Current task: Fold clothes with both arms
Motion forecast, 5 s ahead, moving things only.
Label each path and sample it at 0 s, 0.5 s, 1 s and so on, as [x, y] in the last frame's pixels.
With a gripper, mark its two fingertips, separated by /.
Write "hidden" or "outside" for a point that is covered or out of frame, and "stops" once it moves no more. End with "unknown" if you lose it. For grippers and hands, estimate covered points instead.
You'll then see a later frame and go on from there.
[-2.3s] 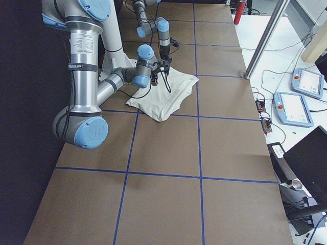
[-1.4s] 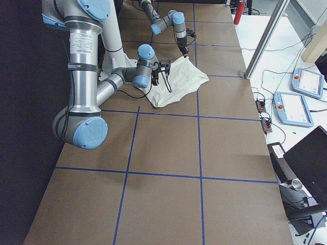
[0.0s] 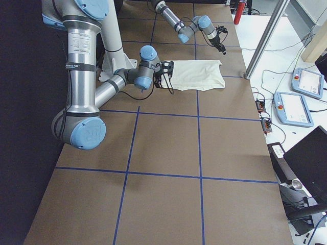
robot's left gripper: [221, 51]/[225, 54] [211, 41]/[215, 46] [185, 36]/[187, 40] [178, 36]/[179, 39] [177, 36]/[179, 40] [177, 36]/[179, 40] [177, 36]/[178, 40] stops
robot's right gripper: [163, 73]/[161, 86] [167, 75]/[165, 87] [169, 72]/[170, 81] [168, 75]/[169, 82] [167, 79]/[169, 86] [168, 82]/[170, 88] [170, 86]/[172, 93] [177, 89]/[180, 97] [189, 80]/[191, 87] [194, 79]/[197, 86] [196, 84]/[199, 91]

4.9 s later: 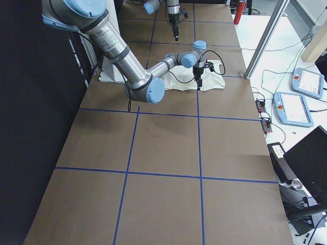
robot's left gripper: [175, 37]/[177, 41] [175, 37]/[177, 41] [169, 41]/[171, 44] [155, 53]/[159, 57] [157, 59]/[161, 63] [158, 61]/[162, 65] [160, 61]/[163, 66] [161, 61]/[164, 65] [162, 63]/[163, 65] [162, 62]/[162, 63] [162, 61]/[162, 62]
robot's right gripper: [196, 83]/[198, 90] [203, 88]/[206, 96] [204, 78]/[207, 87] [197, 70]/[199, 80] [195, 68]/[195, 78] [194, 68]/[195, 78] [194, 68]/[194, 78] [193, 68]/[194, 78] [193, 68]/[194, 78] [189, 69]/[188, 79] [175, 75]/[170, 84]

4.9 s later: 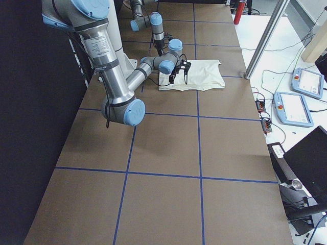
cream cloth garment: [192, 75] [192, 75] [192, 75] [192, 75] [192, 75] [192, 75] [193, 75] [191, 75] [184, 75] [178, 74] [181, 74]
robot's left gripper: [162, 61]/[162, 62] [162, 62]/[162, 62] [162, 62]/[162, 62] [162, 62]/[162, 62] [162, 62]/[162, 62] [162, 62]/[162, 62] [162, 62]/[162, 62] [162, 61]/[162, 61] [153, 57]/[153, 57] [146, 53]/[146, 54] [160, 50]/[161, 50]
robot's right gripper: [177, 74]/[172, 83] [167, 77]/[161, 85] [166, 79]/[160, 86] [166, 81]/[160, 88] [165, 83]/[159, 89] [165, 83]/[161, 88] [164, 85]/[164, 85] [164, 82]/[164, 82] [154, 77]/[154, 77] [150, 72]/[150, 73] [167, 72]/[167, 72]

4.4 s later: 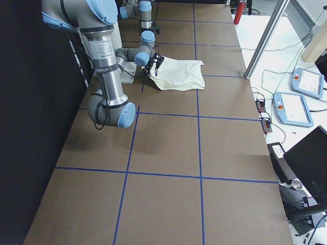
cream cloth garment: [177, 73] [181, 74] [184, 74] [187, 74] [189, 75] stops
robot's left gripper: [147, 54]/[147, 54] [154, 51]/[154, 51] [178, 52]/[178, 52] [192, 55]/[192, 55] [199, 56]/[199, 57] [201, 54]/[203, 55] [202, 50]/[205, 53] [194, 56]/[197, 58] [190, 59]/[193, 60] [188, 58]/[191, 60] [185, 58]/[188, 60]
robot's right gripper: [149, 73]/[149, 73] [161, 72]/[161, 72] [183, 69]/[183, 69] [196, 75]/[196, 75] [201, 75]/[198, 78] [206, 76]/[201, 81] [210, 73]/[204, 82] [212, 72]/[207, 81] stops

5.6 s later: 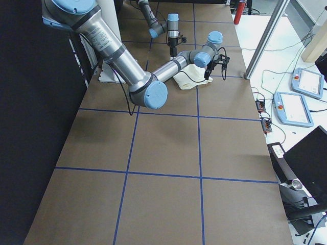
robot's left gripper: [172, 60]/[174, 62] [170, 62]/[172, 63] [170, 58]/[171, 59] [168, 54]/[169, 55] [171, 57]/[171, 58] [173, 61]/[173, 61] [172, 63]/[172, 63] [169, 65]/[169, 65] [168, 65]/[168, 65] [173, 59]/[174, 60] [182, 42]/[184, 44]

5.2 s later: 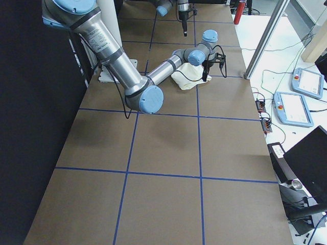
robot's left gripper: [186, 33]/[186, 35] [194, 5]/[190, 10] outside outside outside outside outside outside stops
robot's right gripper: [207, 72]/[205, 82] [208, 94]/[210, 105] [194, 132]/[198, 148] [188, 141]/[190, 158] [186, 148]/[186, 166] [183, 149]/[183, 167] [182, 150]/[181, 168] [182, 149]/[182, 168] [183, 149]/[182, 168] [183, 150]/[182, 168] [182, 154]/[182, 172]

